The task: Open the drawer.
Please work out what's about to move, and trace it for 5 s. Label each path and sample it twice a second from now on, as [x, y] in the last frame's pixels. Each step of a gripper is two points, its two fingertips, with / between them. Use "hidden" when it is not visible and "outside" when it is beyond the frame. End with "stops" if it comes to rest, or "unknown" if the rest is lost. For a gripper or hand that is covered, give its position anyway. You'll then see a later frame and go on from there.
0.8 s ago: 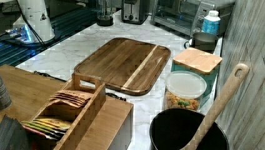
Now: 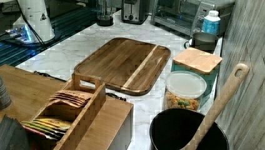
black two-finger gripper: outside outside [112, 34]/[130, 27] [99, 48]/[118, 40] [88, 61]/[107, 52] [78, 72]/[98, 63] [73, 82]/[95, 74] [68, 92]/[93, 84] [74, 90]/[97, 83] [83, 87]/[104, 78] [90, 81]/[110, 72]

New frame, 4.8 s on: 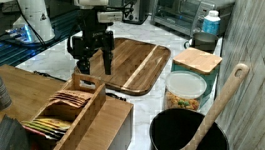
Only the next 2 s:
black two-finger gripper: [88, 84]/[108, 75] [93, 77]/[112, 68] [99, 69]/[116, 61] [108, 60]/[122, 53] [119, 51]/[131, 44]

